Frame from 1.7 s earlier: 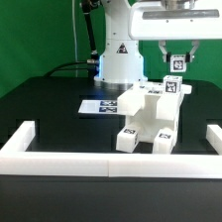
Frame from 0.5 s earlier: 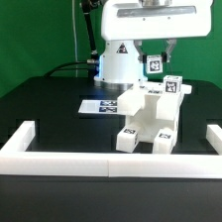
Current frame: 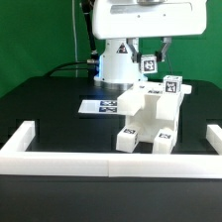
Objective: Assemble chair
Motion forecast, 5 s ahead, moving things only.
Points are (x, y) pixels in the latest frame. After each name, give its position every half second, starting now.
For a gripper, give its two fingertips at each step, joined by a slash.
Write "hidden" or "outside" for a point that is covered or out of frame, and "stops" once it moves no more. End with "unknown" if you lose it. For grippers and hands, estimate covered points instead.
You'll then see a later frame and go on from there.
white tagged cube nut: (149, 64) (144, 69) (140, 74) (139, 75) (138, 76) (138, 77) (137, 78) stops
gripper: (140, 62)/(155, 61) (134, 67)/(149, 66) (131, 71)/(146, 71) (130, 73)/(145, 73) (130, 74)/(145, 73) (129, 73)/(144, 73) (128, 76)/(143, 76) stops

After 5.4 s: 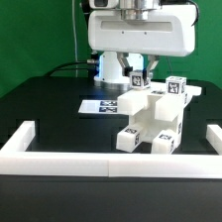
white tagged cube nut: (140, 80) (143, 80) (145, 80) stops
white chair assembly: (156, 114) (160, 115) (162, 115) stops
gripper: (130, 76)/(144, 78) (133, 76)/(145, 78) (135, 76)/(147, 79) (131, 76)/(158, 79) (129, 78)/(163, 79) (129, 80)/(162, 78) (137, 80)/(154, 79) (139, 80)/(154, 79) (140, 79)/(153, 80) (142, 79)/(152, 80) (139, 78)/(156, 81)

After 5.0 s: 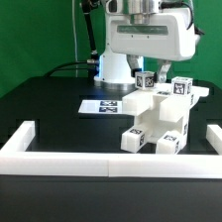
gripper: (139, 78)/(156, 81) (133, 79)/(163, 81) (131, 80)/(165, 80) (131, 81)/(163, 78) (140, 80)/(154, 79) (139, 80)/(154, 80) (141, 79)/(154, 80) (144, 79)/(154, 81) (136, 78)/(164, 80) (133, 79)/(167, 80) (132, 81)/(165, 79)

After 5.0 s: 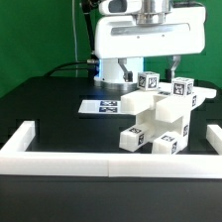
gripper: (132, 81)/(165, 79) (131, 81)/(160, 78) (139, 80)/(153, 79) (139, 80)/(154, 80) (141, 80)/(153, 81) (144, 80)/(154, 81) (137, 79)/(165, 82) (134, 80)/(168, 80) (135, 82)/(168, 80) (138, 82)/(162, 80) (143, 81)/(158, 81)

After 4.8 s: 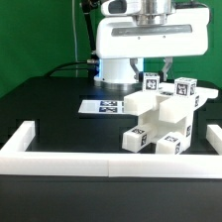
gripper: (143, 81)/(158, 80) (144, 81)/(158, 81) (145, 81)/(157, 82) (139, 80)/(167, 82) (137, 81)/(171, 81) (137, 83)/(170, 80) (137, 83)/(162, 80) (143, 82)/(156, 81) (142, 82)/(157, 82) (144, 81)/(158, 82) (142, 81)/(161, 83)

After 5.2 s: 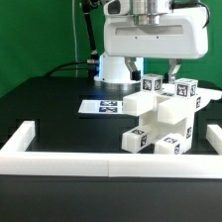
white chair assembly: (166, 117) (166, 117) (166, 117) (166, 117) (165, 117) (164, 117) (163, 117) stops
gripper: (139, 80)/(166, 82) (135, 81)/(169, 81) (135, 82)/(168, 80) (135, 83)/(163, 80) (143, 82)/(156, 81) (142, 81)/(157, 81) (143, 81)/(156, 82) (138, 81)/(167, 82) (136, 82)/(170, 81) (136, 83)/(166, 80) (139, 83)/(157, 81)

